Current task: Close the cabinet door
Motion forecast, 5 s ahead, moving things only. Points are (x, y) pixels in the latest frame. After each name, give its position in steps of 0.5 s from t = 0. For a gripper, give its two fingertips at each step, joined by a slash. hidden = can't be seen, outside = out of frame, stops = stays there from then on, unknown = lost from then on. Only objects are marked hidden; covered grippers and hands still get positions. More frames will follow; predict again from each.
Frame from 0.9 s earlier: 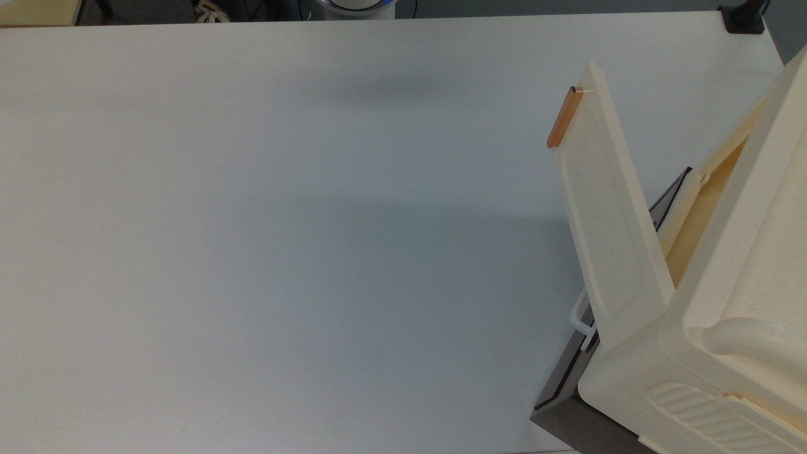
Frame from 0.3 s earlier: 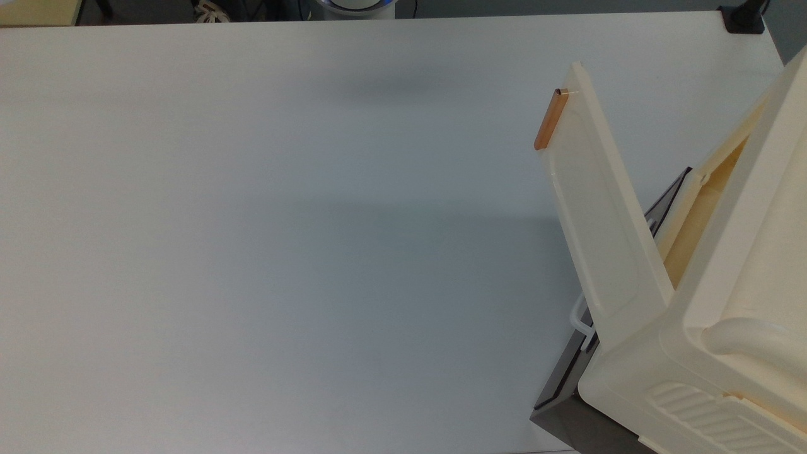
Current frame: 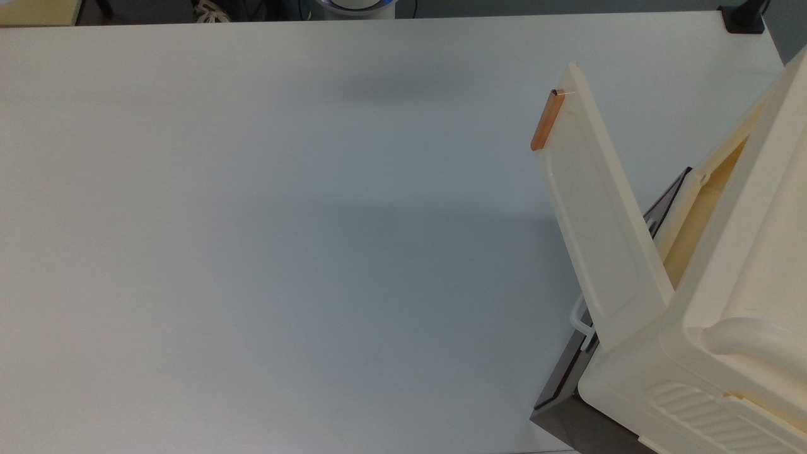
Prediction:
cream cabinet door with copper handle: (601, 213) (599, 214) (597, 215) (598, 215) (651, 221) (676, 240) stops
gripper: outside (315, 20)/(318, 20) (402, 112)/(404, 113) (505, 148)/(506, 149) (610, 129)/(617, 131) (707, 126)/(717, 126) (708, 130)/(722, 131) (595, 124)/(622, 125) (408, 59)/(475, 59) outside outside/(268, 0)

